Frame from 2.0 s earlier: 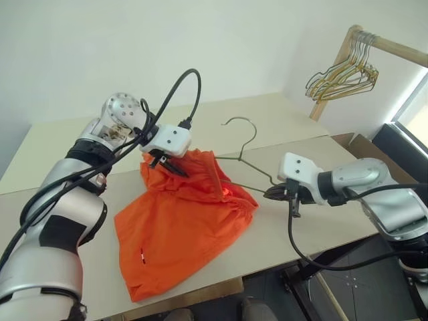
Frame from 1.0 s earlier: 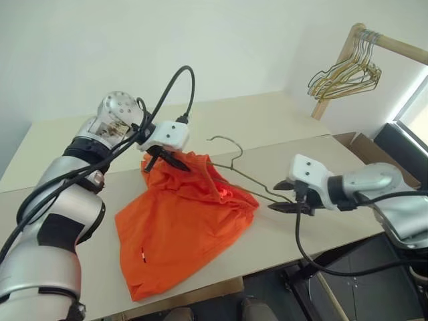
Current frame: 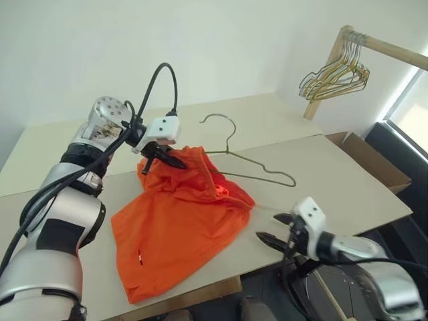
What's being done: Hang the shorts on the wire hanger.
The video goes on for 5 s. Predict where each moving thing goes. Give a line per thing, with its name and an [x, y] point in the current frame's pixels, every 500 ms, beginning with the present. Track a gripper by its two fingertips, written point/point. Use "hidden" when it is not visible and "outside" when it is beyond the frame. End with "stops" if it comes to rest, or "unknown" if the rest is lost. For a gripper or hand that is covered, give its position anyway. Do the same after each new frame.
orange shorts: [177, 219] [175, 218] [172, 219] [189, 220] [201, 221] [201, 222] [201, 222] [201, 223] [196, 223] [192, 225] [191, 225]
gold wire hanger: [226, 159] [226, 158] [226, 158] [213, 172] [206, 180] [200, 183] [203, 184] [207, 185] [202, 185] stops
left gripper: [187, 168]/[186, 166] [186, 167]/[185, 165] [186, 167]/[186, 165] [174, 178]/[173, 176] [168, 188]/[168, 185] [163, 190]/[162, 188] [166, 191]/[166, 188] [169, 191]/[169, 188] [164, 185]/[164, 183] [164, 184]/[164, 178] [159, 185]/[163, 169]
right gripper: [255, 233]/[273, 216] [235, 212]/[251, 201] [233, 207]/[237, 204] [255, 204]/[257, 202] [268, 203]/[271, 200] [273, 198]/[277, 192] [250, 190]/[258, 173] [213, 181]/[223, 154] [198, 187]/[206, 167] [195, 184]/[198, 177] [197, 182]/[199, 179]

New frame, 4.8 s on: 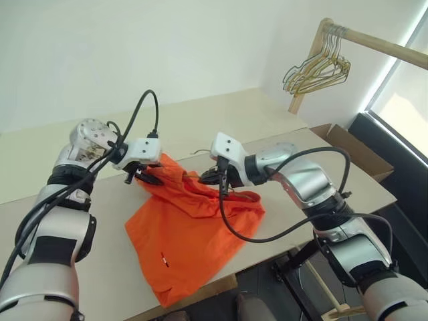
orange shorts: [191, 225] [190, 224] [190, 224] [190, 224] [191, 223] [199, 219] [201, 218] [203, 217] [210, 212] [218, 207] [220, 205]
gold wire hanger: [202, 184] [201, 185] [201, 184] [202, 185] [205, 188] [214, 185] [216, 180] [217, 178] [222, 172] [227, 165] [228, 162]
left gripper: [164, 185]/[166, 175] [151, 185]/[158, 160] [148, 186]/[150, 175] [143, 173]/[143, 169] [137, 164]/[137, 160] [126, 167]/[126, 163] [135, 169]/[135, 166] [132, 179]/[135, 166] [150, 169]/[154, 143] [177, 175]/[181, 146] [189, 177]/[190, 164]
right gripper: [198, 181]/[199, 179] [197, 183]/[198, 180] [196, 181]/[197, 178] [200, 183]/[201, 181] [205, 186]/[206, 184] [213, 184]/[215, 181] [213, 178]/[215, 176] [214, 176]/[215, 174] [219, 169]/[220, 167] [224, 161]/[225, 158] [226, 158]/[227, 155]

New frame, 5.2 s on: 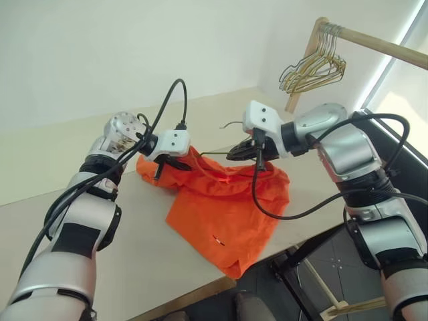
orange shorts: [221, 205] [218, 207] [218, 209] [217, 208] [221, 208] [225, 208] [231, 207] [288, 195] [344, 182] [385, 178] [389, 187]
gold wire hanger: [228, 162] [225, 165] [219, 167] [220, 164] [227, 162] [235, 159] [248, 154] hidden hidden hidden hidden
left gripper: [192, 170]/[191, 167] [187, 173]/[187, 171] [181, 179]/[180, 176] [182, 176]/[181, 174] [180, 172]/[179, 162] [177, 166]/[176, 147] [175, 148]/[169, 122] [194, 134]/[182, 109] [213, 120]/[196, 95] [224, 114]/[204, 90] [223, 117]/[203, 92]
right gripper: [226, 158]/[227, 155] [227, 164]/[231, 145] [272, 163]/[281, 134] [261, 193]/[265, 167] [261, 192]/[265, 173] [266, 190]/[269, 180] [273, 191]/[276, 189] [324, 185]/[326, 179] [375, 179]/[377, 169] [409, 171]/[413, 158] outside

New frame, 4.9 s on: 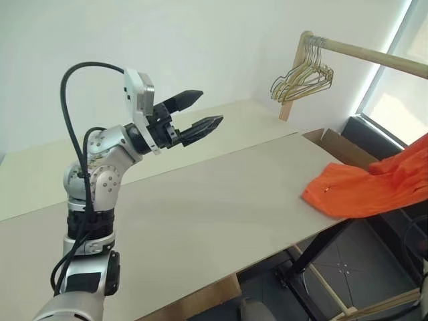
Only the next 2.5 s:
orange shorts: [389, 185] [387, 194] [387, 203] [401, 207] [415, 212] [427, 213]
left gripper: [223, 116]/[203, 92] [223, 118]/[203, 93] [223, 121]/[205, 94] [208, 143]/[187, 117] [192, 165]/[170, 140] [180, 183]/[156, 159]

